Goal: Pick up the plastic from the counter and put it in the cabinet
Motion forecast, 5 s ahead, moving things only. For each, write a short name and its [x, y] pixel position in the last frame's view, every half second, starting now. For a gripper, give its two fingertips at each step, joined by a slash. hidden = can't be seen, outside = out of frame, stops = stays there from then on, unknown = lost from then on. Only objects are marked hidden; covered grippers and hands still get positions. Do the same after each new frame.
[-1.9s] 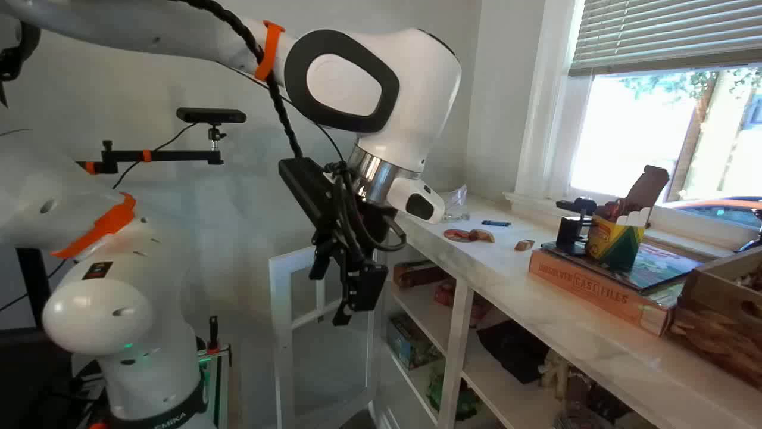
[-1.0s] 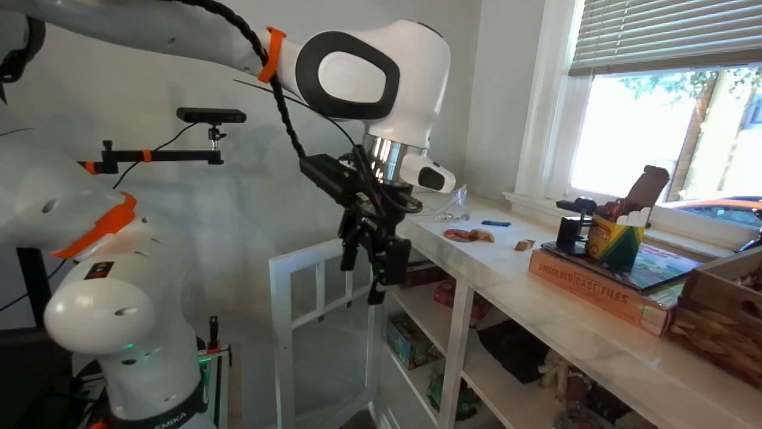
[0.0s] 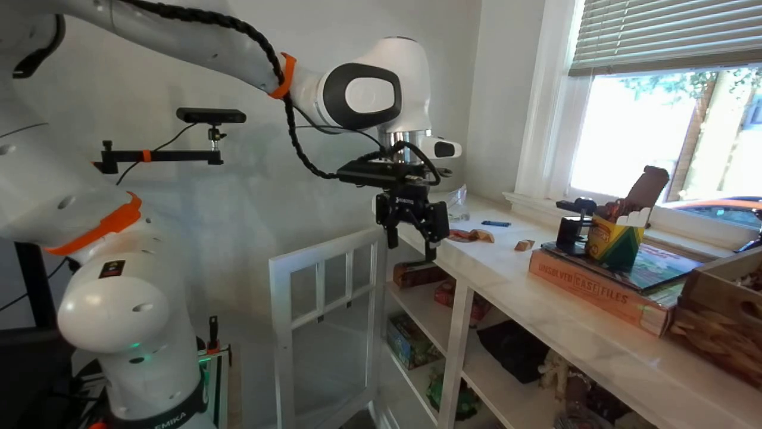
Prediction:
gripper: [431, 261]/[395, 249] [465, 248]/[426, 244] [472, 238]/[437, 231] [463, 228]/[432, 220] [461, 226]/[430, 218] [465, 226]/[437, 217] [467, 217]/[442, 209] [469, 214]/[445, 206] [470, 208]/[446, 201] stops

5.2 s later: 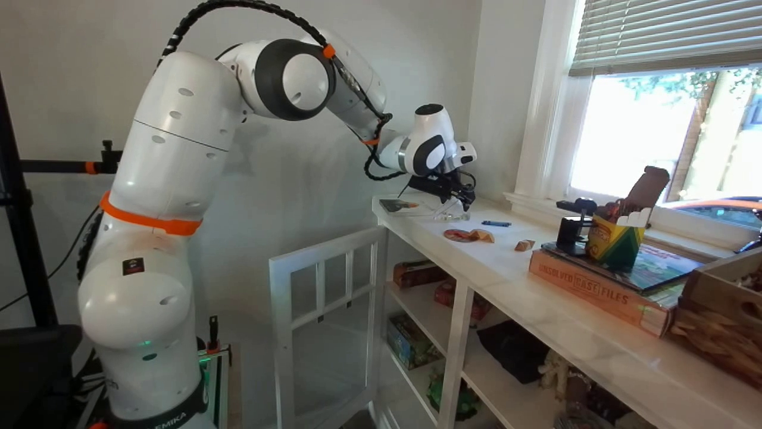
clear plastic bag: [449, 209] [449, 210] [449, 210] [445, 208] [432, 210] [418, 216] [407, 227] [402, 259] [398, 274] [413, 296] [422, 320]
gripper: [467, 209]/[445, 202] [461, 211]/[453, 208] [451, 212]/[451, 212] [450, 206]/[450, 206] [438, 206]/[437, 206] [419, 208]/[419, 208] [410, 219]/[410, 219] [403, 238]/[402, 238] [401, 255]/[401, 255] [418, 280]/[418, 280] [424, 302]/[424, 302]

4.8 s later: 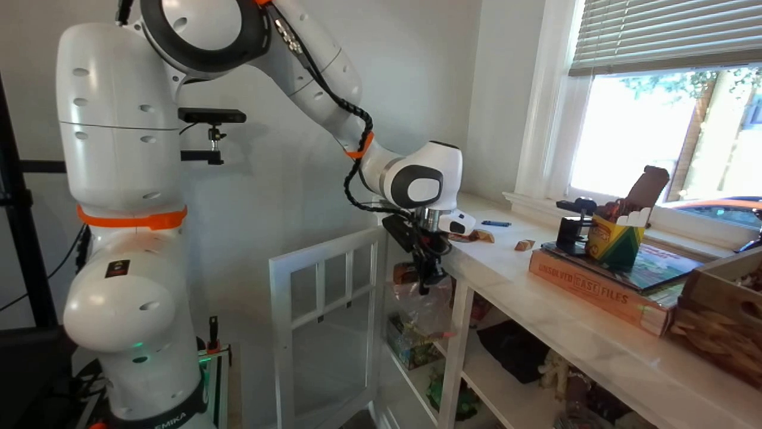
clear plastic bag: [420, 311] [424, 332] [428, 342] [432, 351] [444, 369] [453, 386] [465, 395] [477, 400] [484, 403] [486, 407] [490, 410]
gripper: [424, 294]/[424, 294] [428, 313]/[427, 312] [429, 313]/[428, 313] [434, 327]/[434, 327] [448, 346]/[448, 345] [463, 361]/[463, 360] [475, 375]/[475, 374] [486, 384]/[485, 383] [497, 386]/[496, 386] [497, 393]/[496, 393] [500, 402]/[499, 402]

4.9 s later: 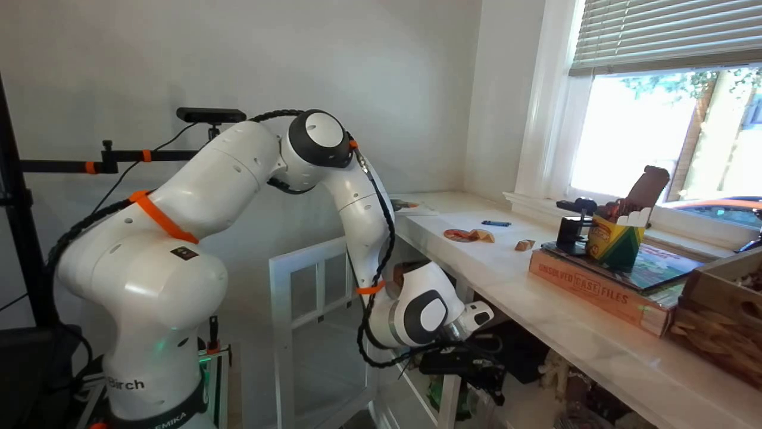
clear plastic bag: [489, 410] [494, 411] [497, 412] [502, 410] [512, 405] [515, 403] [518, 402] [521, 400] stops
gripper: [499, 401]/[498, 401] [505, 408]/[505, 408] [507, 409]/[506, 409] [513, 402]/[513, 402] [518, 385]/[518, 386] [520, 373]/[520, 373] [510, 377]/[510, 377] [513, 389]/[512, 389] [522, 388]/[522, 389] [528, 387]/[527, 387] [531, 383]/[531, 383]

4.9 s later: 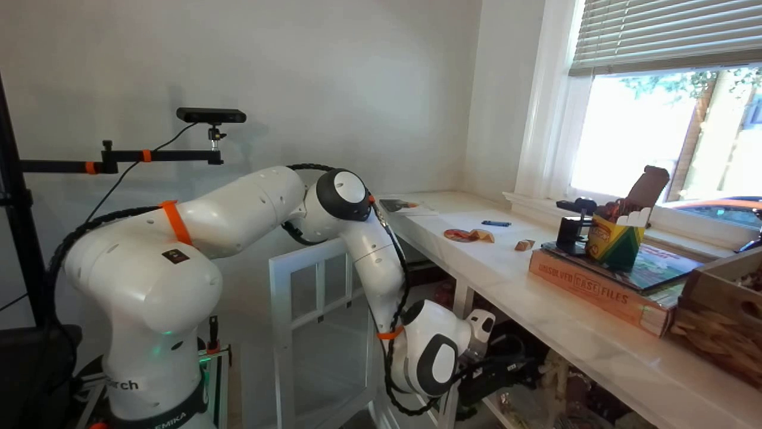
gripper: [531, 384]/[530, 384] [532, 380]/[532, 381] [533, 381]/[532, 381] [538, 377]/[529, 383] [545, 370]/[520, 385] [546, 368]/[519, 383] [545, 372]/[516, 387] [536, 371]/[507, 385] [532, 377]/[501, 389] [528, 380]/[496, 392] [525, 379]/[493, 388]

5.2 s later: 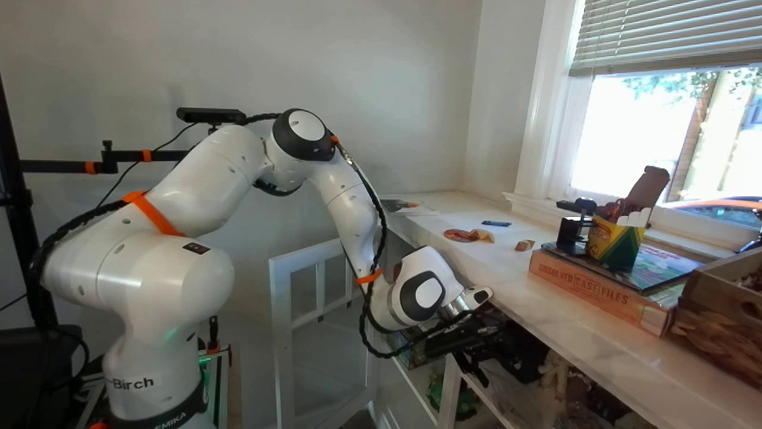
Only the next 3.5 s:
gripper: [520, 377]/[487, 384] [507, 376]/[474, 374] [487, 364]/[459, 355] [474, 337]/[450, 327] [466, 322]/[444, 309] [459, 314]/[438, 300] [453, 301]/[433, 285] [456, 286]/[434, 271]

